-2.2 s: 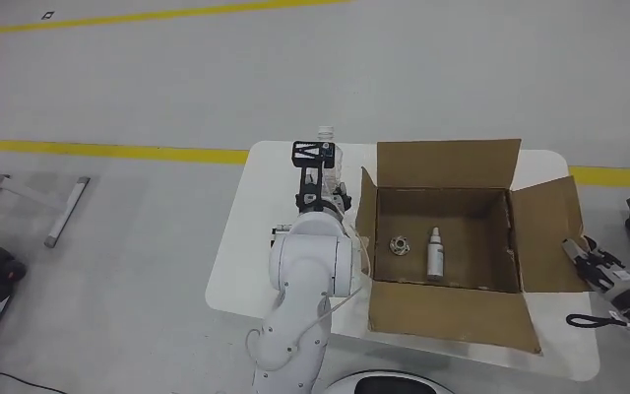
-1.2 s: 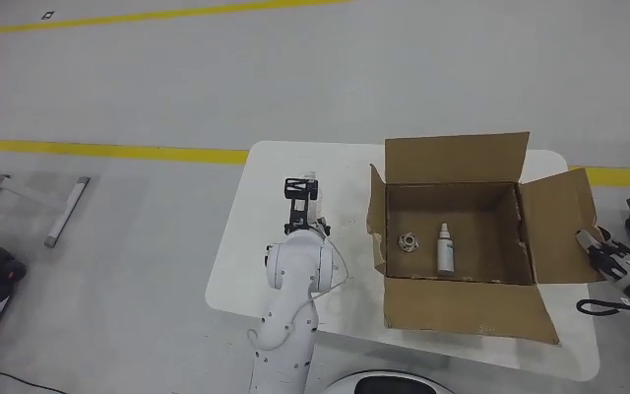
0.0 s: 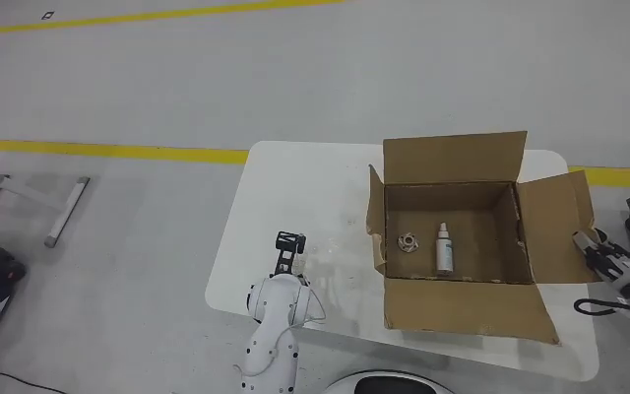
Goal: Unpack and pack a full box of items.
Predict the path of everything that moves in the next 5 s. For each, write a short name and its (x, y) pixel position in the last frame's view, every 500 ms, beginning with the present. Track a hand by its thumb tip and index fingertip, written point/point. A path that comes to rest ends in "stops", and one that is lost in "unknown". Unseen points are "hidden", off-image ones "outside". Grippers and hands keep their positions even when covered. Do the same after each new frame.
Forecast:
left robot hand: (304, 276)/(294, 261) (304, 278)/(294, 263) (306, 286)/(296, 271) (312, 282)/(293, 266) (319, 277)/(289, 260) (322, 271)/(287, 254) (324, 265)/(285, 250) stops
right robot hand: (576, 234)/(594, 230) (577, 236)/(594, 231) (576, 235)/(594, 230) (595, 218)/(609, 218) (615, 201)/(625, 205) (578, 201)/(587, 202) (522, 207)/(529, 203) (498, 219)/(505, 210) (459, 241)/(463, 223) (449, 242)/(455, 223) (440, 242)/(451, 225)

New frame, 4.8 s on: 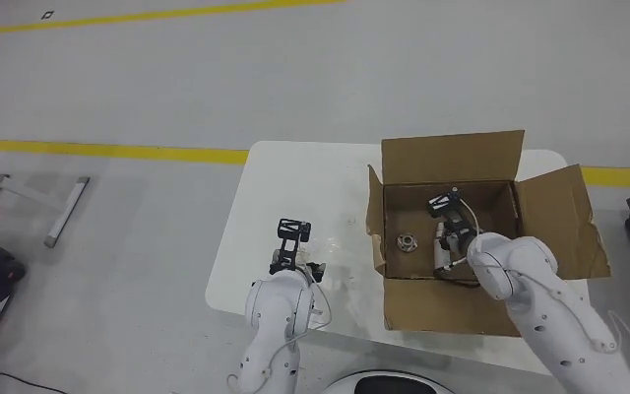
right robot hand: (440, 241)/(451, 224) (439, 243)/(452, 227) (439, 246)/(453, 232) (434, 249)/(450, 238) (433, 249)/(449, 240) (431, 247)/(445, 238) (429, 247)/(443, 238) (429, 249)/(445, 241) (428, 252)/(443, 243) stops

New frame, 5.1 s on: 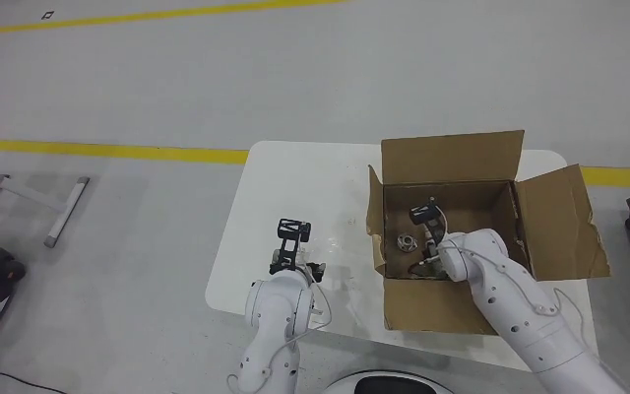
white spray bottle: (434, 252) (449, 213) (475, 186) (483, 176) hidden (601, 300) (595, 308) (589, 321) (583, 332) (563, 332) (557, 334)
right robot hand: (425, 253)/(440, 243) (442, 218)/(458, 206) (466, 186)/(486, 178) (474, 176)/(495, 168) outside (594, 295)/(613, 289) (584, 298)/(604, 293) (577, 312)/(597, 307) (571, 329)/(591, 320) (554, 337)/(570, 322) (545, 344)/(565, 327)

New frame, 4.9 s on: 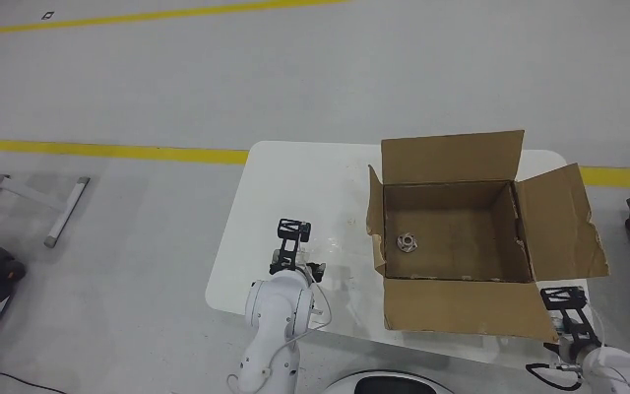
right robot hand: (545, 344)/(565, 327) (544, 344)/(567, 326) (580, 319)/(595, 299) (608, 298)/(618, 277) outside (467, 275)/(472, 254) (467, 275)/(472, 254) (435, 245)/(443, 227) (420, 239)/(429, 223) (411, 241)/(421, 226) (403, 243)/(415, 230)

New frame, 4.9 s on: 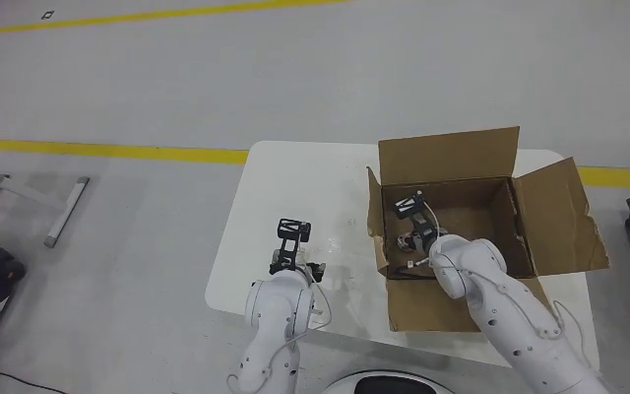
round metal flange: (408, 242) (408, 242) (408, 242) (406, 243) (406, 243) (407, 243) (412, 243) (430, 244) stops
right robot hand: (404, 242)/(415, 230) (401, 243)/(412, 233) (401, 244)/(412, 234) (400, 247)/(409, 236) (399, 247)/(409, 236) (401, 247)/(411, 236) (406, 246)/(416, 236) (424, 247)/(434, 237) stops

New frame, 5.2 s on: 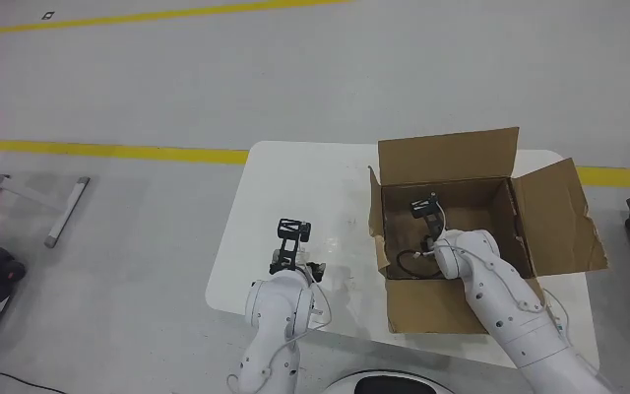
round metal flange: (431, 243) (433, 240) (436, 232) (439, 223) (457, 209) (477, 193) (495, 179) (569, 169) (576, 181) hidden hidden
right robot hand: (423, 245)/(434, 235) (424, 242)/(436, 232) (429, 231)/(442, 222) (434, 219)/(449, 211) (452, 204)/(467, 197) (474, 189)/(489, 182) (491, 174)/(508, 168) (570, 164)/(585, 162) (577, 173)/(593, 172) outside outside

